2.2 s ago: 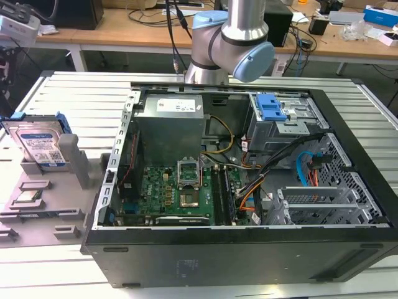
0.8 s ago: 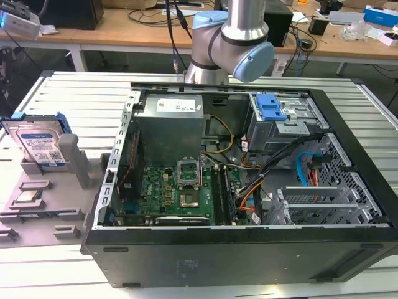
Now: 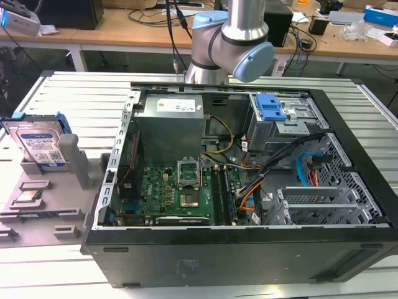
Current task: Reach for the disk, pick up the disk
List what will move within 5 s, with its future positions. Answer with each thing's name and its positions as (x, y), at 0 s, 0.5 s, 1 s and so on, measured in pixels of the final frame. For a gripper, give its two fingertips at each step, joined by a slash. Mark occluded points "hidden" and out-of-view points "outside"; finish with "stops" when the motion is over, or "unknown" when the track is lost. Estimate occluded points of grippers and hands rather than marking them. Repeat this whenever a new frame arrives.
black robot gripper: (8, 113)/(0, 127) (8, 113)/(0, 127) (7, 113)/(0, 127) (7, 113)/(0, 128) (7, 113)/(0, 128) (7, 113)/(0, 128) (7, 114)/(0, 128) (8, 112)/(0, 127) (9, 110)/(0, 124) (11, 107)/(0, 121) (17, 100)/(4, 115)

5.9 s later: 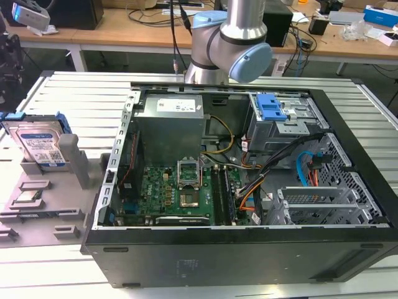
black robot gripper: (21, 97)/(7, 112) (24, 102)/(11, 117) (26, 107)/(14, 122) (29, 112)/(17, 127) (30, 115)/(19, 130) (31, 116)/(20, 131) (32, 118)/(21, 133) (33, 120)/(22, 135) (34, 122)/(24, 137) (35, 124)/(25, 140) (35, 125)/(26, 140)

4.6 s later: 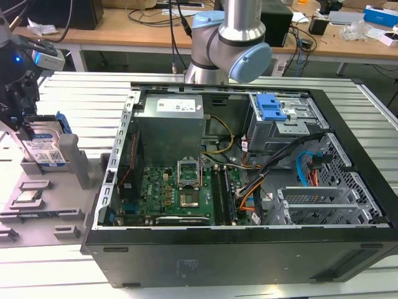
hard disk in blue caddy: (42, 143) (42, 143) (42, 143) (42, 143) (42, 142) (42, 142) (41, 140) (40, 139) (40, 136) (38, 133) (38, 130)
black robot gripper: (35, 125)/(26, 140) (35, 125)/(26, 140) (35, 127)/(26, 139) (34, 130)/(27, 138) (34, 130)/(27, 138) (34, 130)/(27, 138) (32, 128)/(26, 137) (32, 126)/(25, 135) (30, 123)/(24, 132) (29, 120)/(22, 129) (27, 117)/(21, 125)

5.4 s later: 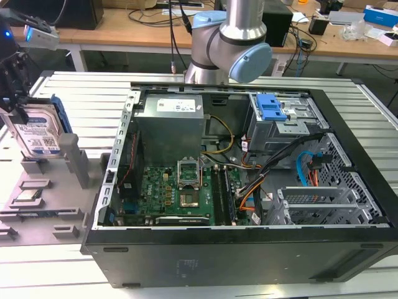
hard disk in blue caddy: (37, 128) (37, 126) (36, 123) (36, 121) (35, 119) (35, 117) (34, 115) (33, 110) (33, 107) (32, 102) (31, 100)
black robot gripper: (27, 115)/(20, 123) (25, 112)/(18, 120) (24, 109)/(17, 117) (23, 107)/(16, 115) (23, 105)/(16, 113) (22, 102)/(15, 111) (21, 99)/(14, 108) (19, 94)/(12, 102) (18, 90)/(11, 99) (16, 85)/(9, 93) (15, 82)/(7, 91)

